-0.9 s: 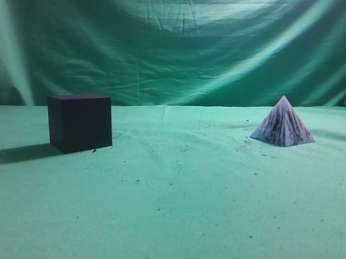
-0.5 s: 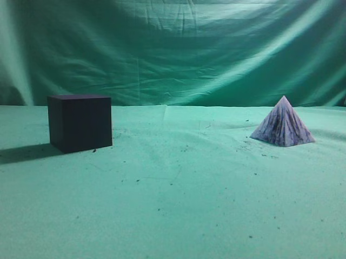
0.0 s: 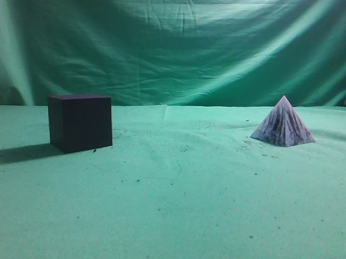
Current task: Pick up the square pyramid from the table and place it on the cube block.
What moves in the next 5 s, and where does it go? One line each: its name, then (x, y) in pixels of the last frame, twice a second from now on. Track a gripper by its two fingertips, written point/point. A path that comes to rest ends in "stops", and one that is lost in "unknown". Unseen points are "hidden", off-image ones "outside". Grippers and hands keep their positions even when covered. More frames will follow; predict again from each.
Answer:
marbled square pyramid: (283, 127) (283, 127) (283, 127) (283, 127) (283, 127) (278, 127) (255, 96) (175, 34) (105, 64) (71, 79) (71, 79)
black two-finger robot gripper: outside outside outside (294, 73)/(328, 73) (267, 115)/(318, 110) (263, 138)/(305, 131) (244, 109)/(279, 102) (164, 41)/(198, 37) (97, 61)/(124, 59) outside outside

